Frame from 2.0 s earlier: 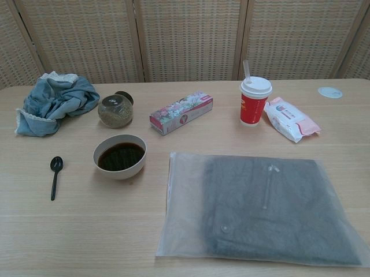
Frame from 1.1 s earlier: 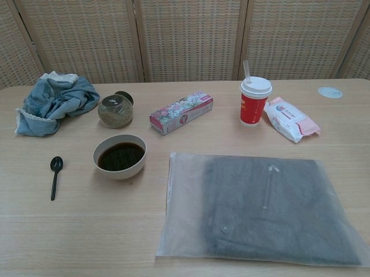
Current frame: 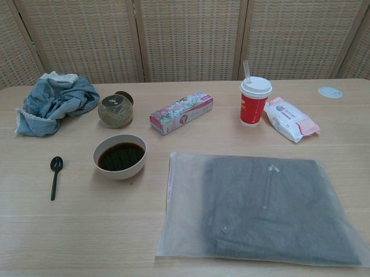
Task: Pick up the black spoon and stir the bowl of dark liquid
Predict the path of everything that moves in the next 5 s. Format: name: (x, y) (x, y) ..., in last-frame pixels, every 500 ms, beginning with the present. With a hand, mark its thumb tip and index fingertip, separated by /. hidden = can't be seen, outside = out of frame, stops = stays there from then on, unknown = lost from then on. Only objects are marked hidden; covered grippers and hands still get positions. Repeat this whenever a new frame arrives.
black plastic spoon: (56, 176) (56, 176) (56, 176) (56, 176) (46, 173) (51, 162) (55, 160) stops
five-fingered robot hand: outside (0, 160)/(21, 149) (6, 163)/(35, 154) (17, 166)/(49, 158) (30, 166)/(61, 160) (38, 164)/(69, 158) (33, 156)/(61, 146) (21, 147)/(39, 131) (21, 150)/(28, 140) (27, 156)/(27, 149) (29, 158)/(33, 151)

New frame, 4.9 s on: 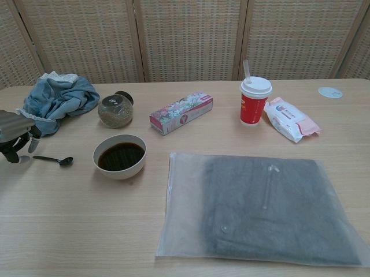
black plastic spoon: (55, 160) (55, 160) (55, 160) (55, 160) (55, 160) (55, 160) (55, 159) (50, 155) (47, 140) (56, 123) (81, 128)
five-fingered robot hand: (29, 158)/(31, 152) (31, 158)/(41, 149) (34, 159)/(43, 150) (35, 160)/(41, 151) (36, 160)/(41, 153) (37, 160)/(41, 155) (38, 160)/(41, 156) (32, 155)/(35, 152) (28, 137)/(31, 133) (39, 113)/(43, 108) (68, 114)/(73, 110)

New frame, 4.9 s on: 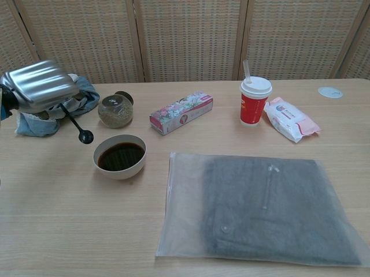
black plastic spoon: (77, 125) (98, 140) (116, 144) (120, 142) (117, 147) (125, 145) (120, 147) (123, 147) (120, 144) (112, 144) (119, 147)
five-fingered robot hand: (63, 112)/(68, 107) (88, 124)/(92, 119) (108, 128)/(113, 123) (112, 126)/(117, 121) (110, 131)/(115, 126) (120, 130)/(124, 125) (114, 132)/(119, 127) (117, 132)/(122, 127) (113, 129)/(117, 125) (104, 130)/(109, 125) (99, 126)/(130, 108)

